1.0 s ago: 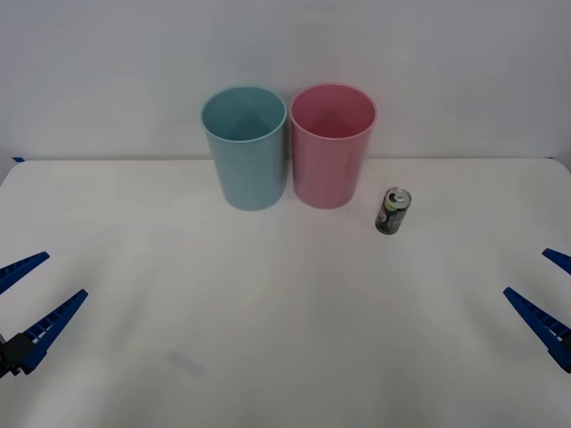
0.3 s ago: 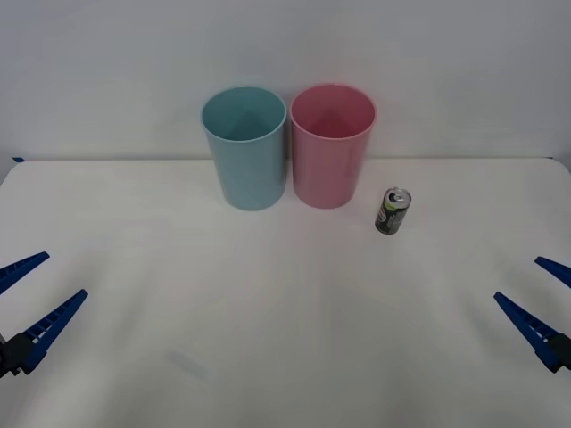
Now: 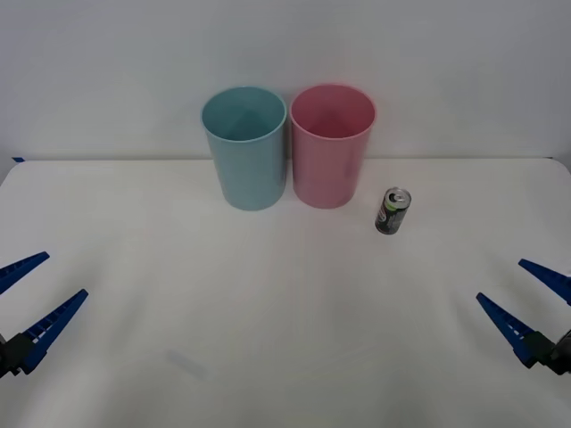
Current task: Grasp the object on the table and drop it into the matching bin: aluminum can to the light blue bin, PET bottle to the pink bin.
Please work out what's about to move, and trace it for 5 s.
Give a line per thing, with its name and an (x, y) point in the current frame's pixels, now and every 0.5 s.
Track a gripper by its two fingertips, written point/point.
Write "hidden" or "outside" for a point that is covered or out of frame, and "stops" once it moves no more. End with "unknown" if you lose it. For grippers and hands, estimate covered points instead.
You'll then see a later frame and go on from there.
black aluminum soda can: (393, 210) (393, 210) (393, 210) (393, 210) (393, 210) (393, 210) (393, 210) (392, 211) (396, 212) (405, 213) (402, 204)
robot's right gripper: (485, 296)/(523, 266) (456, 291)/(495, 262) (420, 265)/(459, 242) (400, 250)/(439, 230) (385, 233)/(425, 216) (372, 221)/(410, 205) (370, 217)/(403, 203) (384, 209)/(388, 208) (385, 207)/(388, 206) (395, 209)/(397, 208) (392, 204)/(394, 203)

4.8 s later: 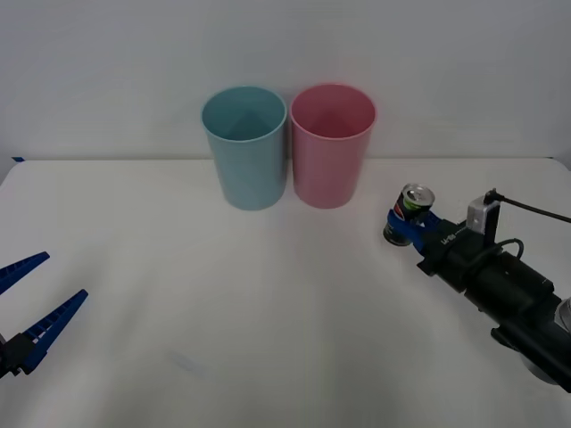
black aluminum soda can: (408, 215) (393, 189) (363, 142) (325, 100) (285, 72) (254, 60) (242, 61) hidden hidden hidden hidden
robot's right gripper: (396, 209)/(398, 208) (381, 185)/(383, 183) (348, 137)/(350, 135) (307, 95)/(310, 93) (270, 68)/(273, 66) (243, 58)/(246, 57) (231, 58)/(235, 56) (215, 64)/(252, 48) (215, 73)/(264, 52) (246, 105)/(293, 78) (288, 145)/(331, 111)

